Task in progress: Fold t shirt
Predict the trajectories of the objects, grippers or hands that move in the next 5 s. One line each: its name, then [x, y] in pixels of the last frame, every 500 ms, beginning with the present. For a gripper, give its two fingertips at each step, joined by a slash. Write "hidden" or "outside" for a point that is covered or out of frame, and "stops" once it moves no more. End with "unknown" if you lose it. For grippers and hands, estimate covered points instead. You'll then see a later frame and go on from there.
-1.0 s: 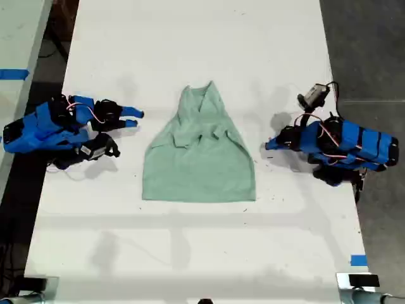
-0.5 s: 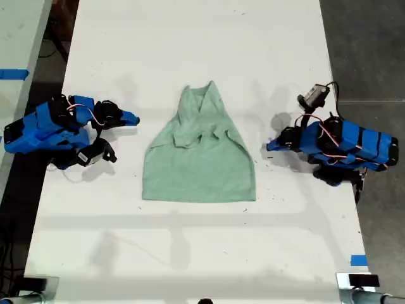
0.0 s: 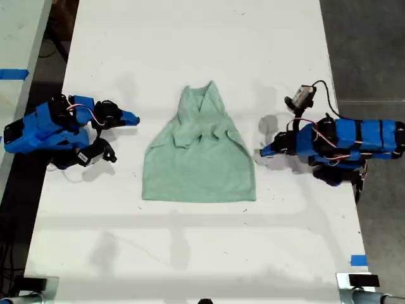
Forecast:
green t-shirt: [199, 154] [199, 154] [195, 156] [191, 158] [188, 158] stops
robot's right gripper: [262, 153]/[263, 153] [253, 168]/[259, 168] [251, 170]/[252, 170] [216, 173]/[217, 173] [201, 175]/[202, 175] [197, 180]/[209, 177] [236, 168]/[237, 168] [261, 162]/[262, 162] [263, 163]/[264, 163] stops

